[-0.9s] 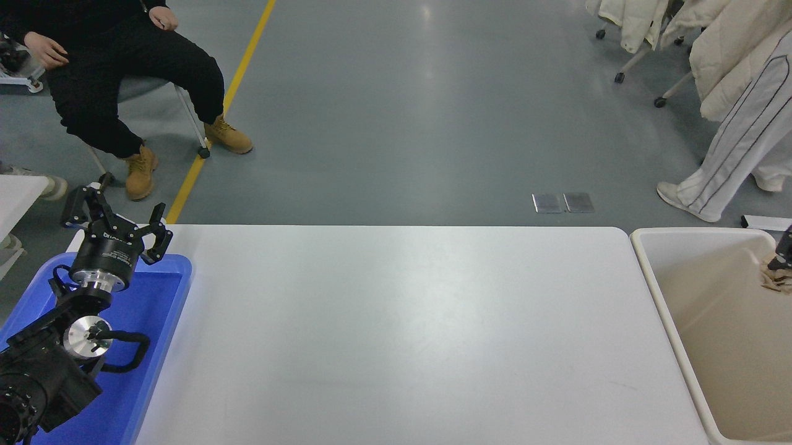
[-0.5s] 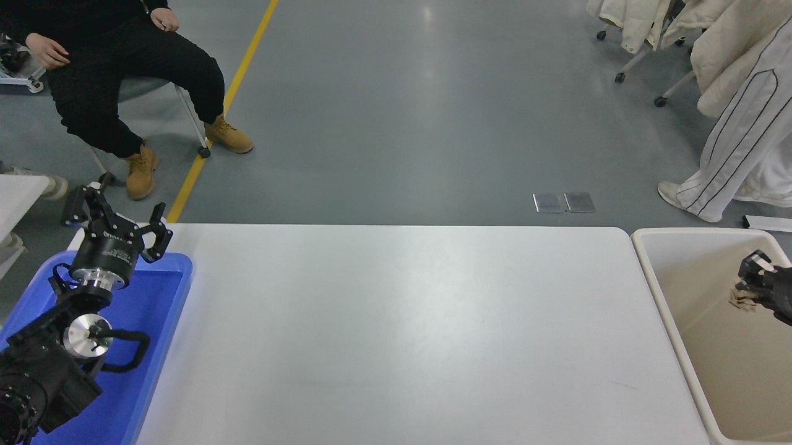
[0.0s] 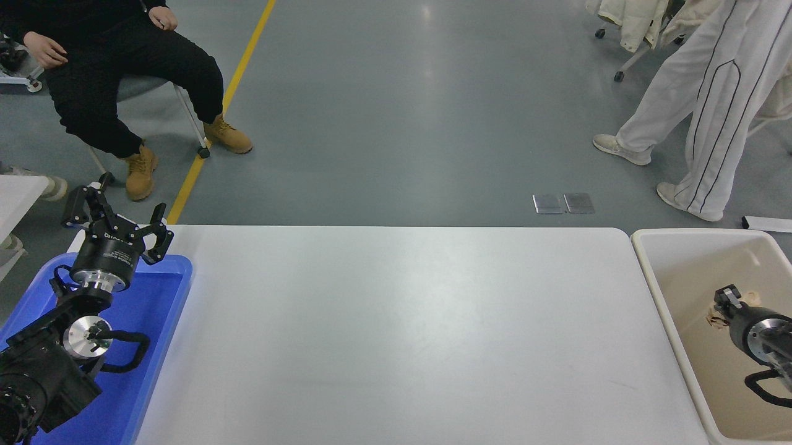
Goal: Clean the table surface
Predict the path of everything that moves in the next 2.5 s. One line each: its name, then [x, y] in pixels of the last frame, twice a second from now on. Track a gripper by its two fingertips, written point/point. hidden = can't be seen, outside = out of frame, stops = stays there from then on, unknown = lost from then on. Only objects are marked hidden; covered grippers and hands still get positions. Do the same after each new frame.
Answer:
robot's right gripper: [724, 303]/[727, 308] [703, 308]/[708, 318] [707, 289]/[726, 333] [777, 271]/[789, 320] [759, 183]/[735, 230] [674, 159]/[636, 199]

